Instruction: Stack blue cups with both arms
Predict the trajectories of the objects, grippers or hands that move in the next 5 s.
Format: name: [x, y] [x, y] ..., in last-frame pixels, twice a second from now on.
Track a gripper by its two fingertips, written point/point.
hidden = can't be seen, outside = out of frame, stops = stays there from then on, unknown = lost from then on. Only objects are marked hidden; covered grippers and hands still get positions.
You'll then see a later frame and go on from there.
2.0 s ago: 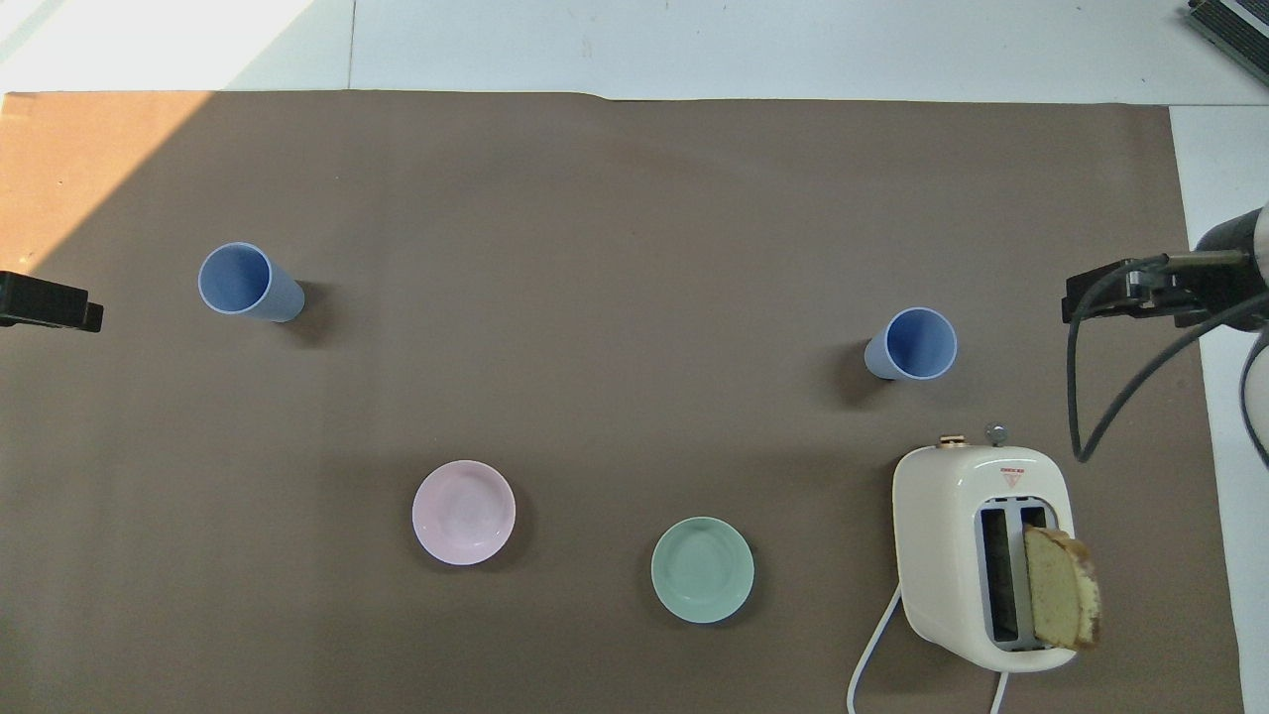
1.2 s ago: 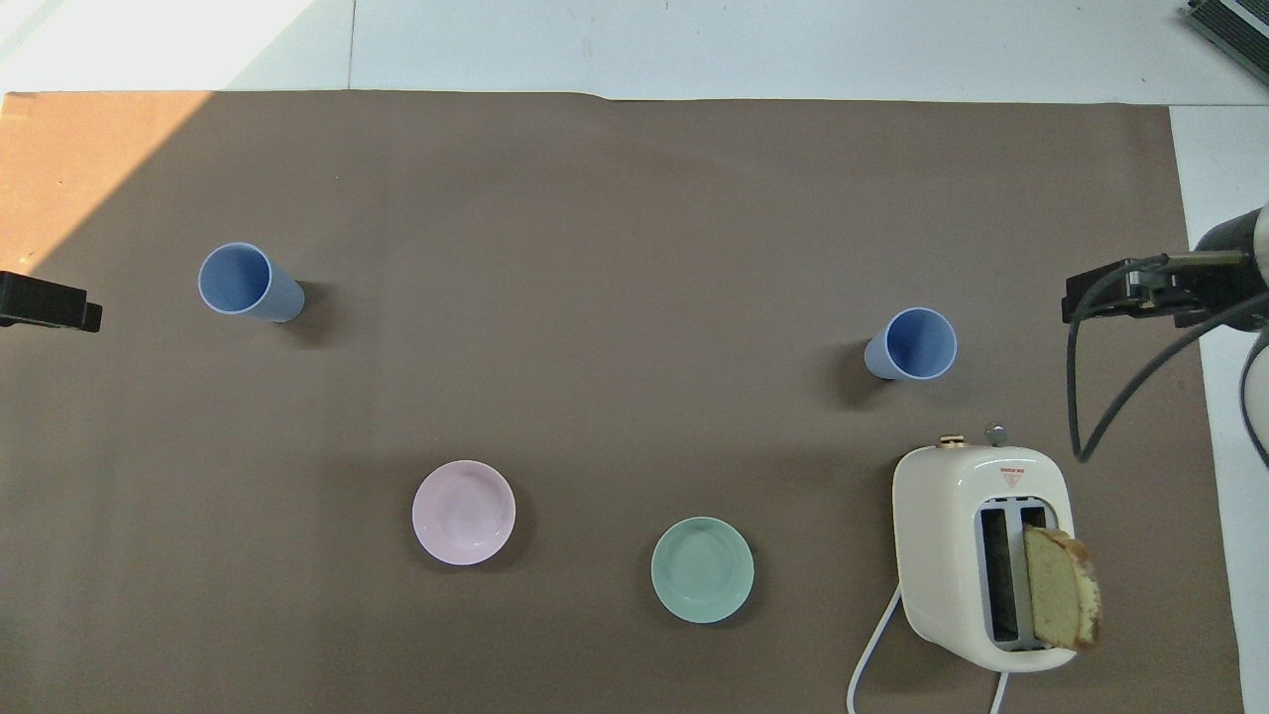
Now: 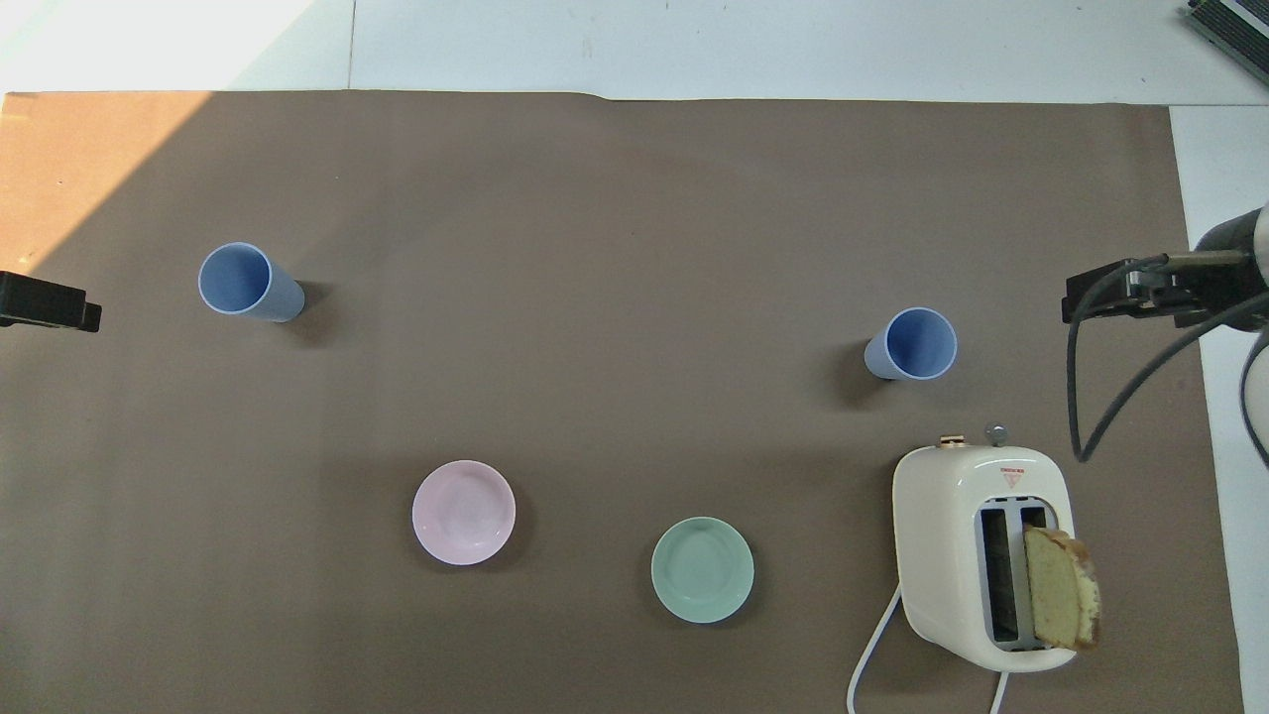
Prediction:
blue cup: [250, 282] [250, 282] [250, 282] [250, 282] [250, 282] [250, 282] [250, 282] [250, 282] [250, 282] [251, 286] [324, 275]
robot's left gripper: [85, 316]/outside [86, 317]/outside [86, 317]/outside [86, 295]/outside [120, 268]/[15, 262] [150, 264]/[54, 259] [206, 271]/[123, 269] [226, 264]/[150, 263] [233, 259]/[160, 261] [232, 289]/[215, 290] [267, 279]/[264, 279]

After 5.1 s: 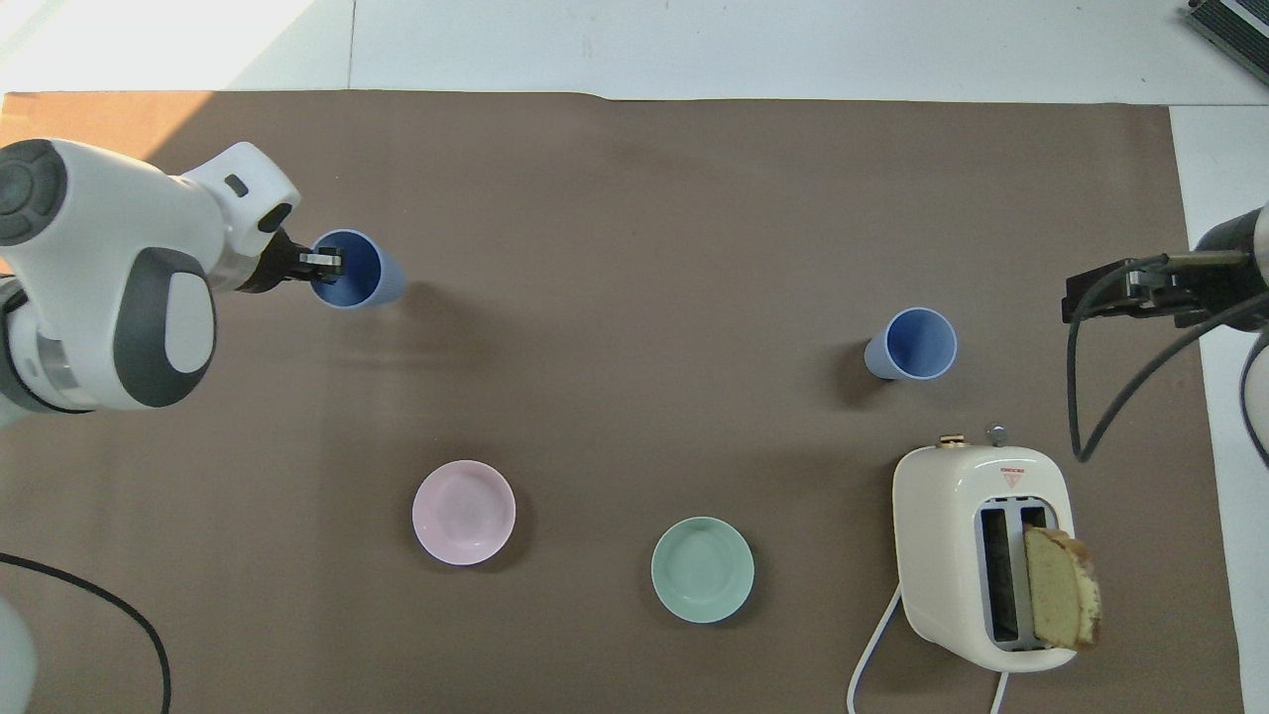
blue cup: [355, 270] [537, 299] [590, 330] stops
blue cup: [912, 345] [912, 345] [912, 345] [912, 345] [912, 345] [912, 345] [907, 345] [875, 333] [806, 326] [666, 335] [600, 336]
robot's left gripper: [326, 271]/[324, 271] [513, 298]/[510, 298] [570, 343]/[550, 342] [514, 287]/[437, 291] [297, 273]/[210, 273] [127, 276]/[23, 273] [68, 301]/outside [79, 310]/outside stops
robot's right gripper: [1175, 315]/[1070, 312] [1176, 315]/[1070, 312] [1166, 317]/[1061, 314] [1072, 326]/[985, 324] [1006, 338]/[931, 338] [977, 343]/[914, 345] [938, 346]/[934, 346] [936, 336]/[932, 336] [784, 344]/[780, 344] [646, 347]/[642, 346] [638, 345]/[634, 344]

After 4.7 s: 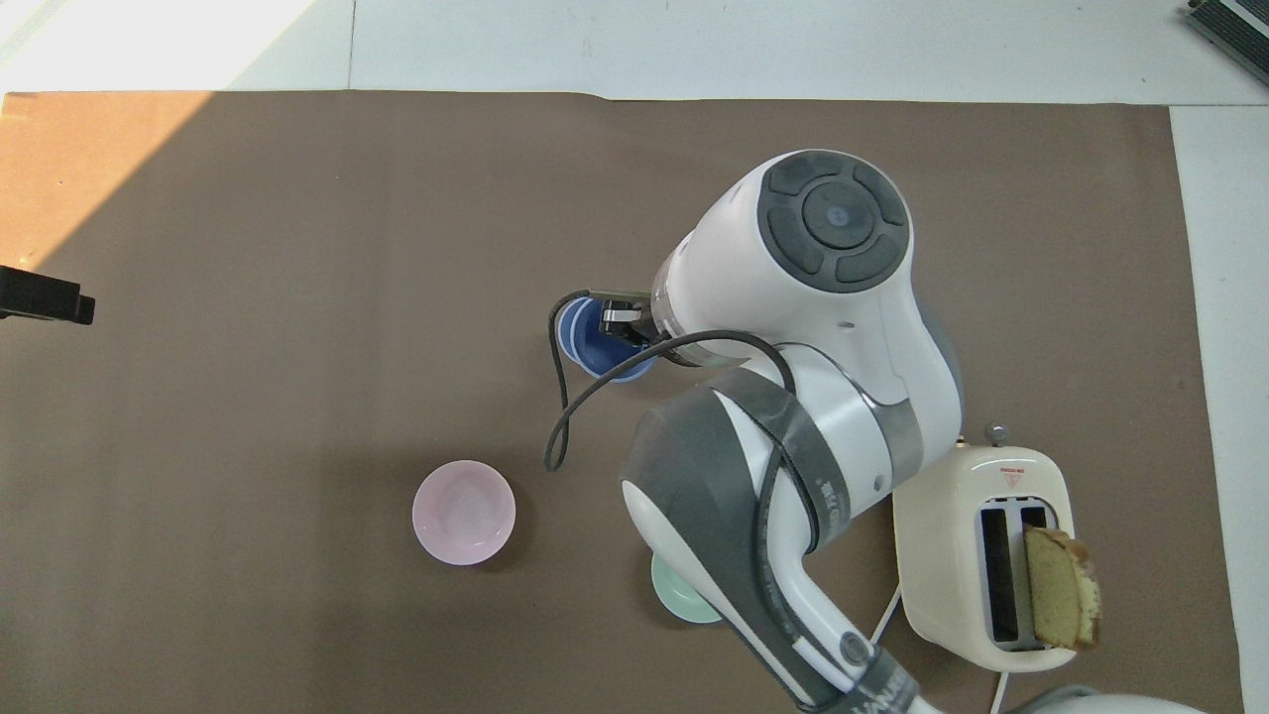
robot's right gripper: [636, 350]/[632, 349] [637, 343]/[633, 343] [633, 339]/[629, 339] [639, 332]/[635, 331] [637, 342]/[618, 338] [705, 316]/[629, 300] [941, 265]/[845, 274] [1112, 269]/[1011, 267] [1092, 286]/[995, 280] [1084, 295]/[990, 288] [1076, 302]/[983, 296]

